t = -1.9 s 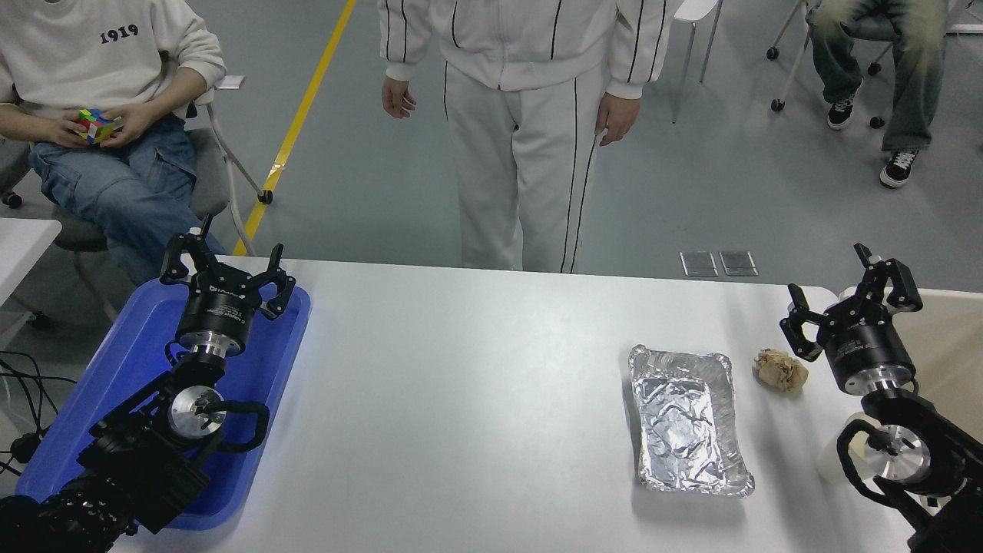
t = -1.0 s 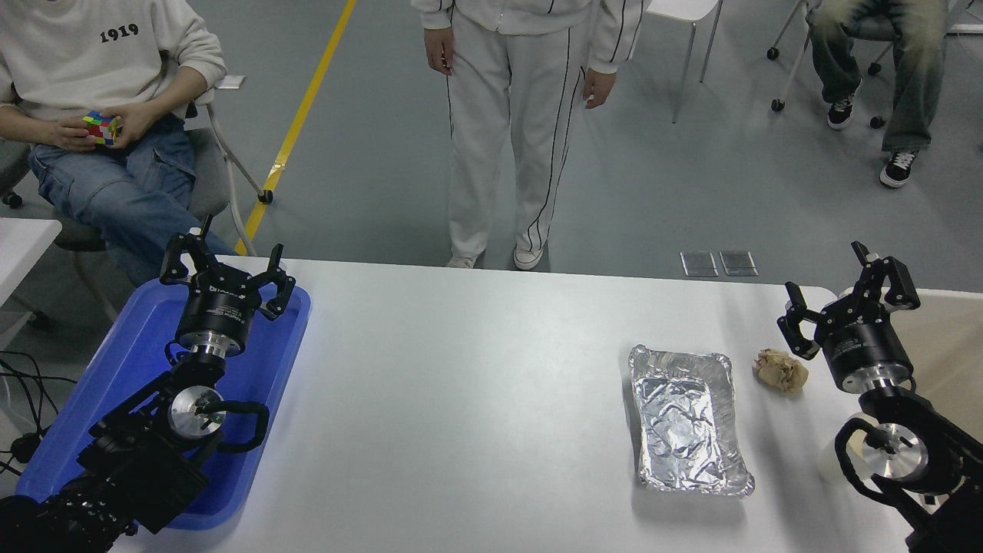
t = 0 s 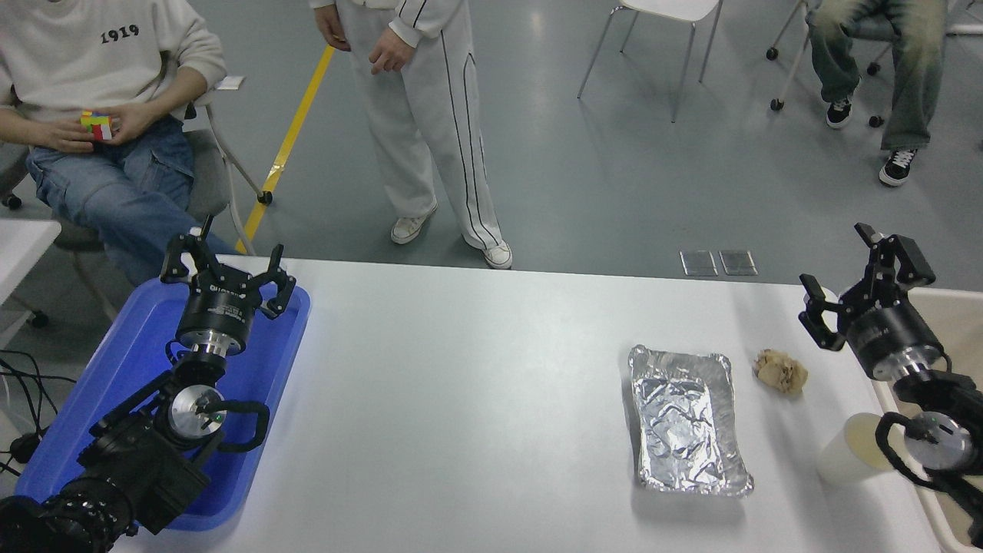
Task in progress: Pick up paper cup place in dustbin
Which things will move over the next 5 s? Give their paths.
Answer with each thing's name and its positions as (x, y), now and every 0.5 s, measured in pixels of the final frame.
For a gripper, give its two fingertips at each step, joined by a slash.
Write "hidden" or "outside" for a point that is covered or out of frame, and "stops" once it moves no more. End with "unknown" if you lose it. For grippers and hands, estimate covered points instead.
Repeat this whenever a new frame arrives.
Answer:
robot's right gripper: (850, 227)/(798, 273) (824, 242)/(811, 297) (822, 257)/(840, 309) (870, 298)/(934, 331) (926, 266)/outside (954, 207)/outside (958, 222)/outside (949, 343)/outside (930, 396)/outside (916, 432)/outside (885, 447)/(956, 457)

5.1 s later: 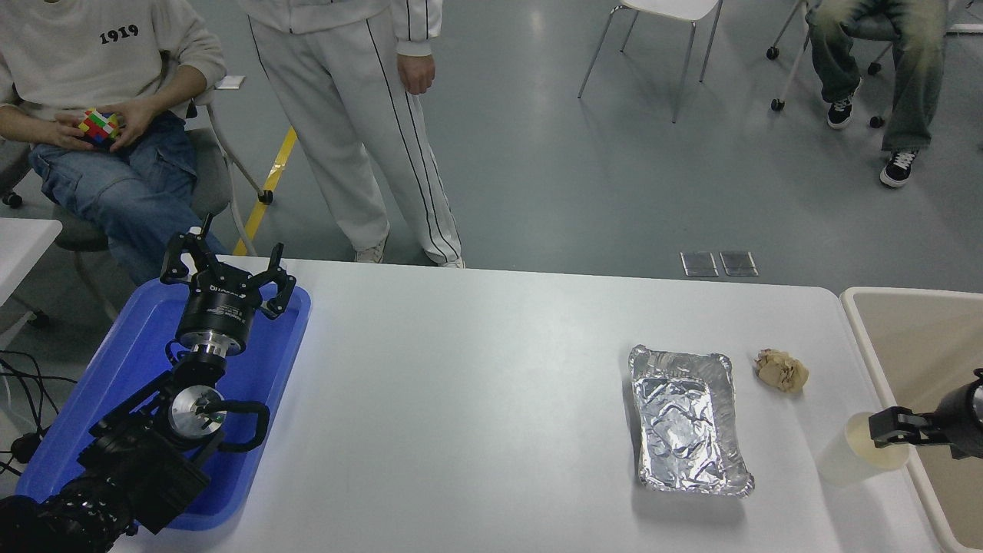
white paper cup: (863, 450) (863, 450) (854, 452) (868, 426) (895, 379) (941, 273) (955, 233) (981, 258) hidden hidden hidden
robot's right gripper: (886, 449)/(953, 459) (889, 461)/(894, 462) (885, 466)/(885, 466) (895, 452)/(895, 452) (933, 394)/(933, 394) outside outside outside outside outside outside

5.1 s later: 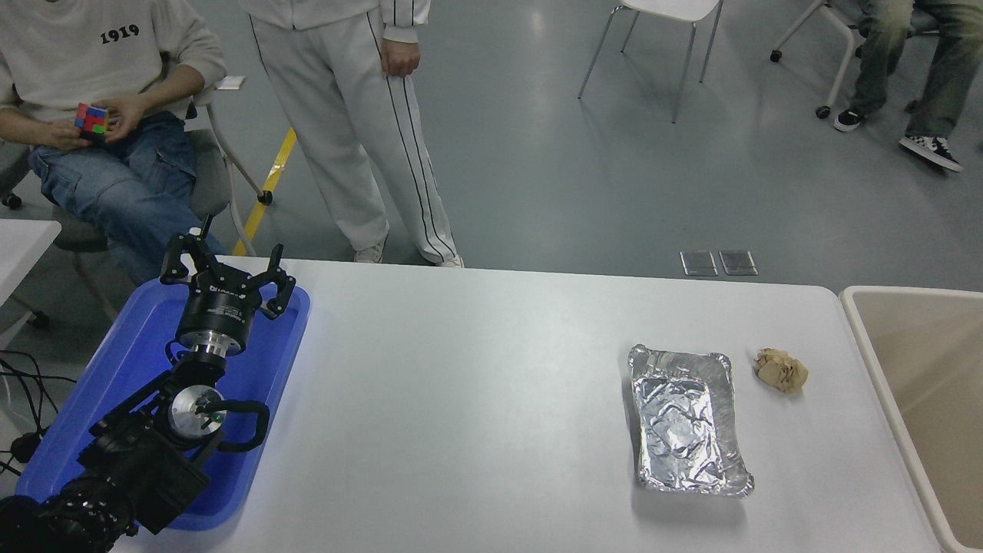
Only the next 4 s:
robot's right gripper: outside outside outside outside outside outside (981, 365)/outside (944, 361)/outside (892, 361)/(975, 392)

